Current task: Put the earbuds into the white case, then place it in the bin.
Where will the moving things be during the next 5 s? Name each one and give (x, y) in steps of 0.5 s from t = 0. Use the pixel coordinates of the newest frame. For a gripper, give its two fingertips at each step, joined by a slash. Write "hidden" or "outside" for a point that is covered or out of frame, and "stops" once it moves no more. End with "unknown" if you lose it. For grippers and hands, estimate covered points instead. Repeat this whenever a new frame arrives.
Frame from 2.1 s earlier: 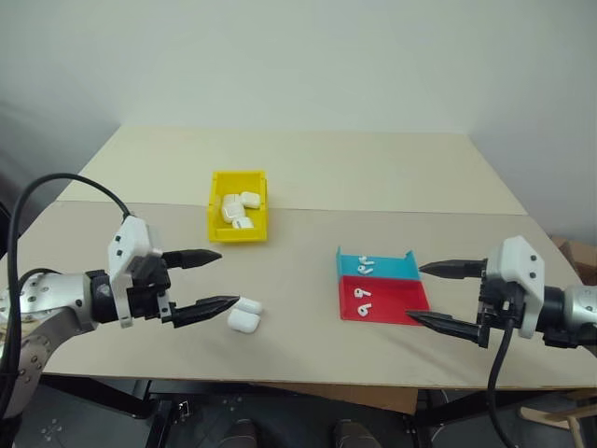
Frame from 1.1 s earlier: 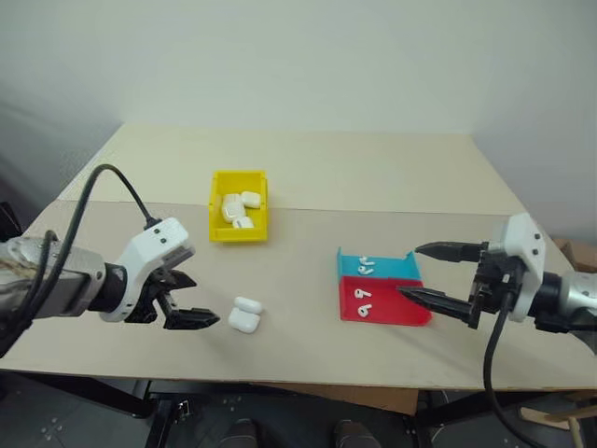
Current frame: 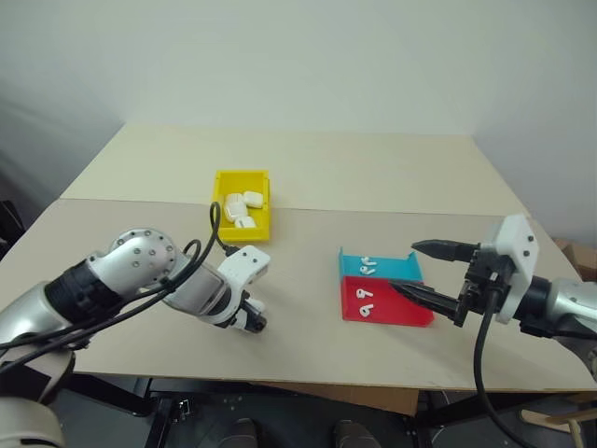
white earbud case: (248, 315) (241, 313) (234, 313) (234, 314) (233, 314) (233, 314) (233, 309) (238, 277) (272, 223) (282, 248) (283, 253)
left gripper: (246, 297)/(265, 323) (238, 297)/(254, 323) (230, 298)/(245, 325) (230, 301)/(245, 329) (229, 303)/(243, 332) (228, 305)/(241, 333) (225, 302)/(240, 326) (229, 276)/(253, 294) (269, 222)/(291, 249) (278, 238)/(297, 279) (280, 243)/(299, 286)
right gripper: (411, 245)/(388, 282) (409, 248)/(386, 283) (406, 249)/(383, 285) (403, 249)/(381, 285) (403, 249)/(380, 285) (402, 250)/(379, 285) (401, 250)/(379, 285) (401, 247)/(379, 285) (391, 251)/(377, 288) (371, 285)/(367, 306) (367, 293)/(365, 313)

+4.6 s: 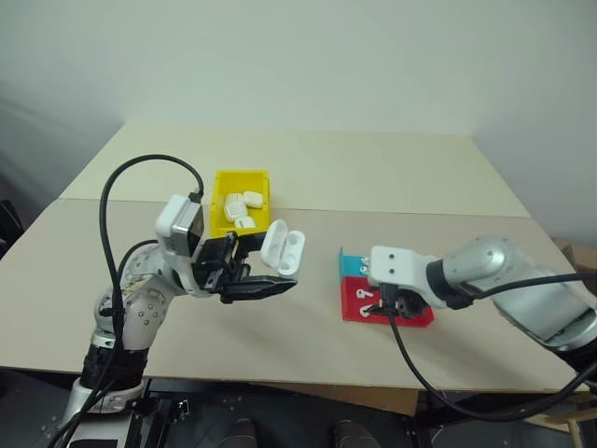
white earbud case: (283, 249) (283, 253) (284, 258) (278, 252) (275, 246) (270, 247) (266, 246) (270, 248) stops
white earbud: (364, 309) (364, 309) (364, 309) hidden hidden (321, 354) (306, 348) stops
left gripper: (279, 239)/(298, 282) (280, 244)/(299, 287) (282, 248)/(301, 291) (276, 243)/(296, 285) (272, 237)/(293, 279) (267, 239)/(287, 280) (262, 238)/(282, 279) (266, 239)/(287, 282) stops
right gripper: (369, 288)/(365, 311) (366, 294)/(365, 314) (363, 301)/(365, 317) (361, 300)/(362, 310) (358, 301)/(359, 304) (362, 289)/(362, 293) (363, 282)/(362, 294) (361, 286)/(361, 304) (359, 287)/(360, 301) (358, 288)/(359, 299) (359, 286)/(359, 294)

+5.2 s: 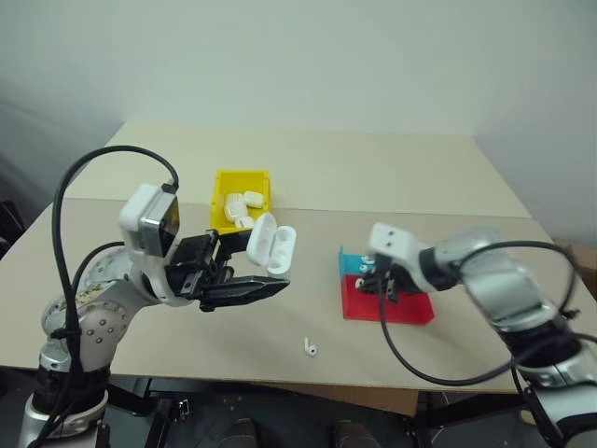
white earbud case: (272, 245) (292, 235) (304, 224) (304, 225) (303, 224) (290, 218) (275, 217) (271, 219) (268, 219) (267, 218) (274, 214)
white earbud: (361, 284) (368, 186) (317, 199) (312, 205) (311, 212) (298, 210) (283, 209) (279, 211) (276, 212) (274, 211) (282, 206)
white earbud: (365, 260) (365, 260) (365, 260) (365, 260) (365, 260) (365, 260) (365, 260) (362, 259) (360, 257) (359, 256) (363, 224)
left gripper: (268, 237)/(290, 282) (288, 232)/(305, 266) (301, 221)/(317, 252) (301, 223)/(317, 253) (301, 221)/(317, 252) (287, 215)/(304, 247) (272, 215)/(291, 246) (269, 217)/(288, 249) (266, 217)/(286, 249) (265, 217)/(285, 249) (272, 213)/(291, 244)
right gripper: (360, 280)/(358, 288) (369, 181)/(360, 189) (318, 193)/(309, 203) (313, 198)/(304, 209) (318, 200)/(306, 217) (345, 210)/(337, 233) (360, 231)/(358, 249) (359, 244)/(359, 259) (358, 249)/(359, 262) (356, 251)/(357, 260) (361, 218)/(359, 226)

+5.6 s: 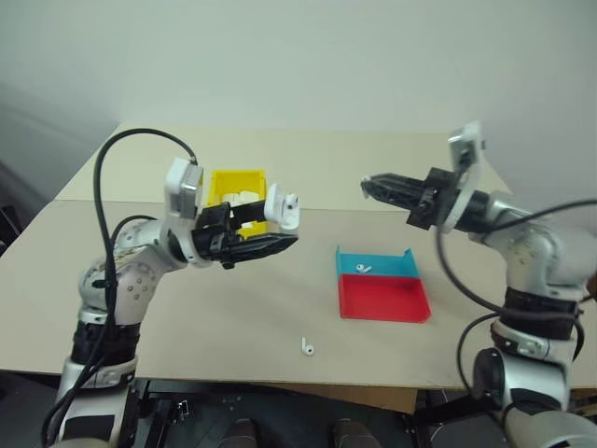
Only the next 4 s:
white earbud case: (283, 209) (297, 205) (307, 204) (305, 204) (305, 203) (314, 211) (326, 224) (281, 175) (239, 184)
white earbud: (291, 201) (305, 197) (314, 196) (312, 196) (312, 195) hidden hidden hidden hidden
white earbud: (367, 186) (338, 192) (311, 203) (308, 206) (310, 207) hidden hidden hidden hidden
left gripper: (281, 208)/(298, 237) (294, 205)/(312, 232) (304, 203)/(321, 230) (303, 203)/(319, 230) (301, 202)/(317, 229) (309, 208)/(326, 234) (316, 217)/(337, 242) (268, 171)/(296, 185) (233, 181)/(250, 190)
right gripper: (367, 178)/(360, 185) (342, 183)/(335, 189) (316, 194)/(309, 200) (311, 198)/(301, 210) (317, 205)/(308, 220) (312, 213)/(307, 222) (295, 218)/(293, 224) (346, 177)/(344, 181) (359, 206)/(356, 209)

